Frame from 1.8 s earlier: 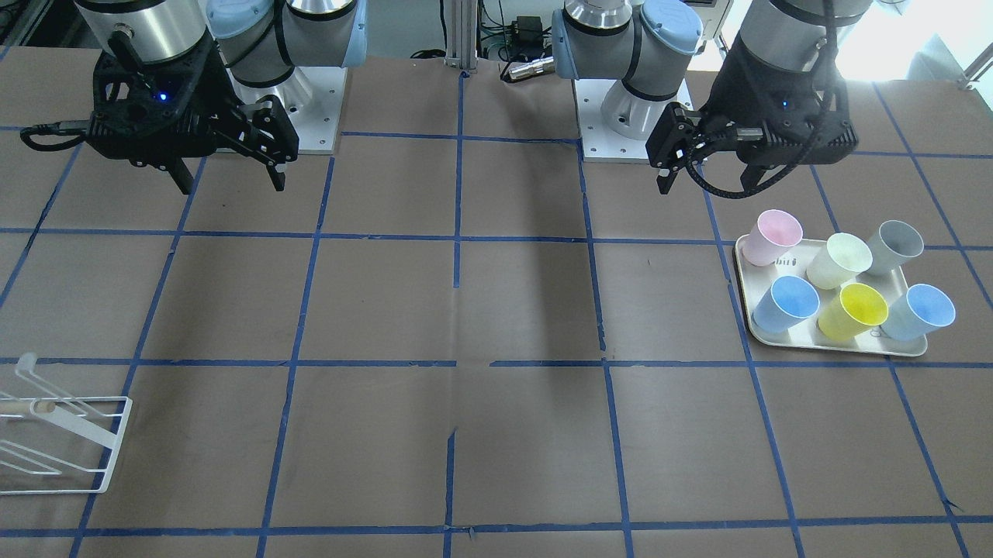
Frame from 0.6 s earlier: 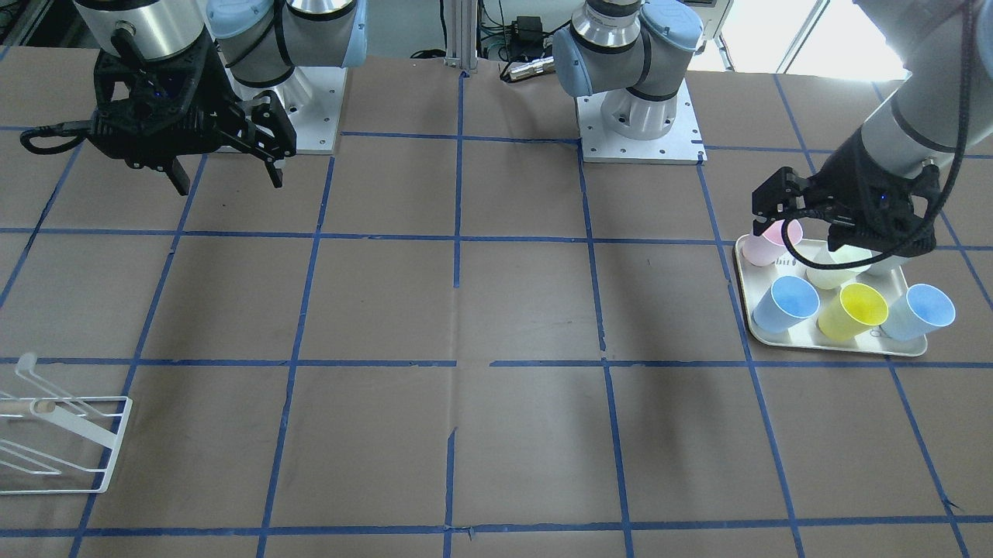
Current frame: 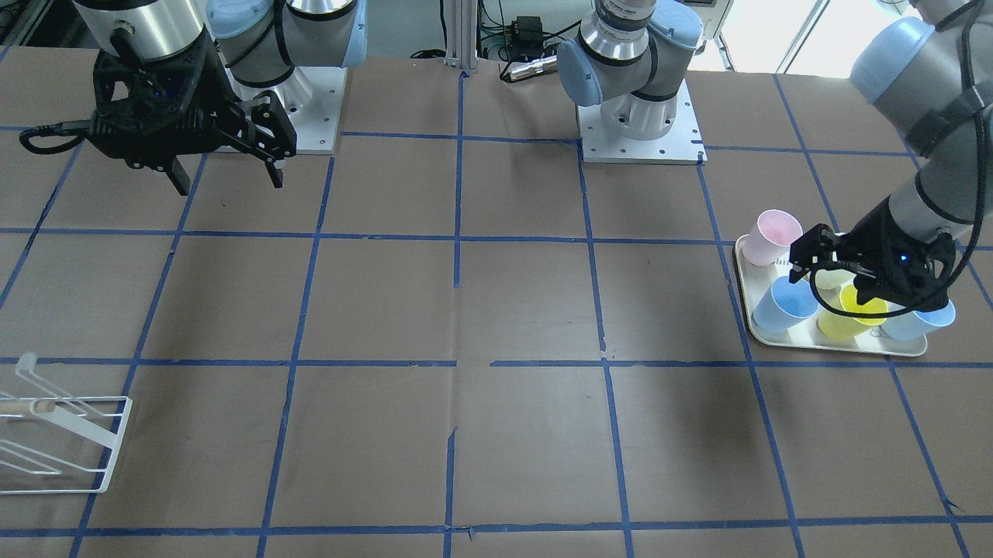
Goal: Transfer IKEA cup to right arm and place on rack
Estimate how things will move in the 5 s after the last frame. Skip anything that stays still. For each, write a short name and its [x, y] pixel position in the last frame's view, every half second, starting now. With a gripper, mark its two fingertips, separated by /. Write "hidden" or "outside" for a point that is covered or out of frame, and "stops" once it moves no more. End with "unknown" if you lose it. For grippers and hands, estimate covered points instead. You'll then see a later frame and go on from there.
light blue cup: [785, 305] [785, 305] [785, 305] [785, 305] [794, 299] [804, 292] [752, 270] [637, 233] [523, 196] [446, 153] [374, 112]
robot's left gripper: [860, 309]/[799, 290] [863, 318]/[807, 298] [850, 321]/[798, 295] [839, 328]/[792, 304] [813, 320]/[791, 308] [809, 308]/[807, 307] [823, 290]/[821, 290] [699, 261]/[698, 260] [540, 215]/[540, 214] [433, 172]/[433, 171] [368, 120]/[369, 119]
robot's right gripper: [276, 182]/[192, 189] [277, 182]/[193, 189] [276, 182]/[192, 189] [275, 181]/[191, 188] [275, 181]/[191, 188] [272, 181]/[188, 188] [243, 172]/[162, 179] [230, 151]/[161, 160] [239, 134]/[190, 148] [259, 116]/[226, 133] [269, 107]/[249, 118]

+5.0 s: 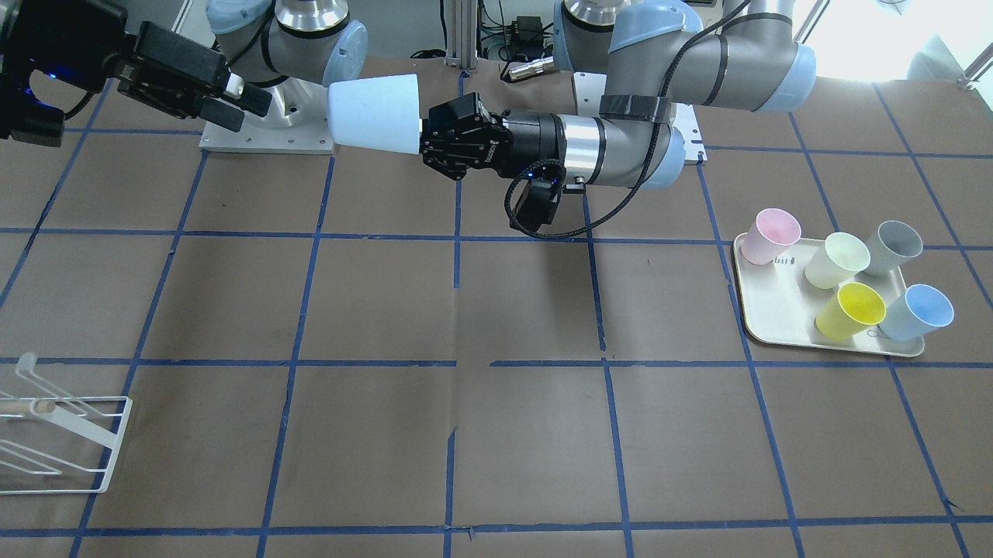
light blue cup: [375, 113] [364, 99] [352, 86] [346, 79] stops
robot's left gripper: [372, 124]/[372, 123] [354, 105]/[354, 103] stops
robot's right gripper: [269, 107]/[248, 120] [264, 108]/[260, 95] [262, 113]/[267, 67] [258, 107]/[266, 52] [270, 108]/[280, 52] [302, 110]/[304, 54] [316, 110]/[315, 55] [324, 104]/[321, 51] [325, 99]/[321, 46] [328, 98]/[323, 46] [334, 92]/[331, 54]

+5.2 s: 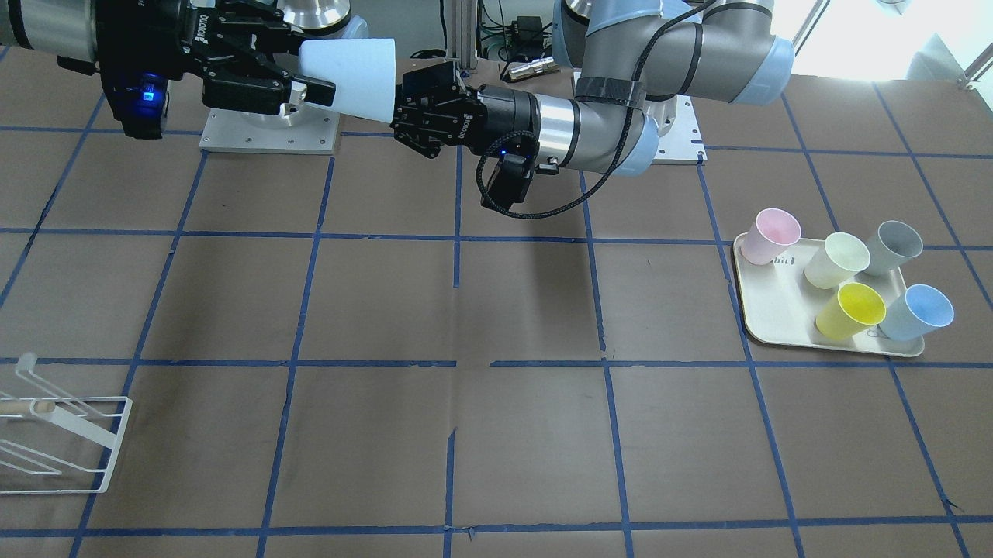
light blue cup: [348, 79] [328, 98] [305, 118] [234, 164] [162, 209] [106, 255] [61, 300] [22, 341] [33, 354] [45, 367] [49, 374]
robot's left gripper: [350, 103]/[350, 94] [361, 122]/[365, 83] [437, 178]/[438, 133] [506, 222]/[484, 185] [585, 269]/[543, 246] [650, 271]/[589, 261] [676, 202]/[602, 198] [695, 176]/[619, 175] [700, 177]/[623, 176] [739, 181]/[659, 175] [747, 184]/[670, 178]
robot's right gripper: [334, 91]/[331, 53] [327, 95]/[324, 57] [290, 127]/[287, 95] [232, 166]/[217, 144] [158, 212]/[126, 194] [91, 268]/[43, 256] [23, 303]/outside [16, 332]/outside [27, 355]/outside [40, 374]/outside [36, 351]/outside

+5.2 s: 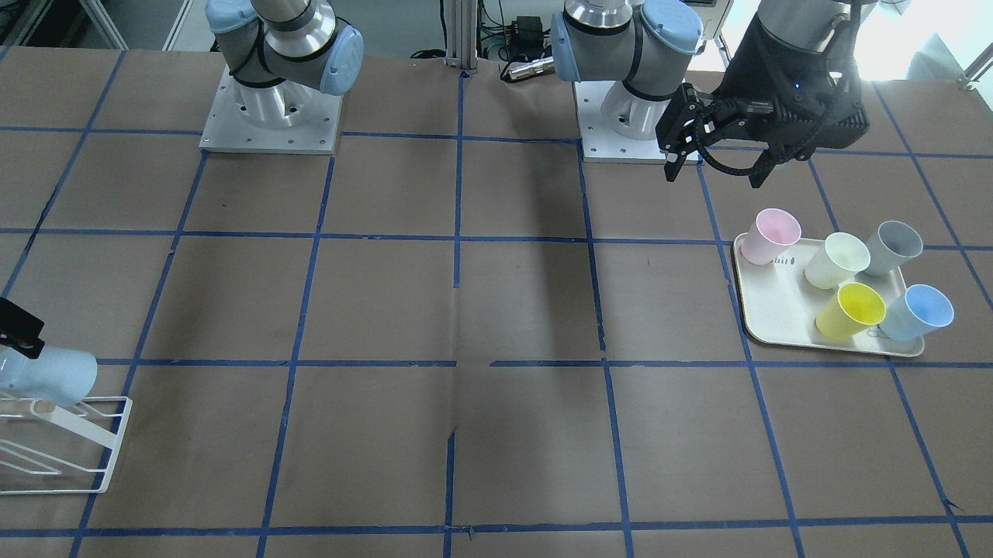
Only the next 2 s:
robot's right gripper: [47, 317]/outside [136, 242]/[41, 247] [268, 169]/[178, 178] [306, 155]/[225, 163] [307, 165]/[225, 173]

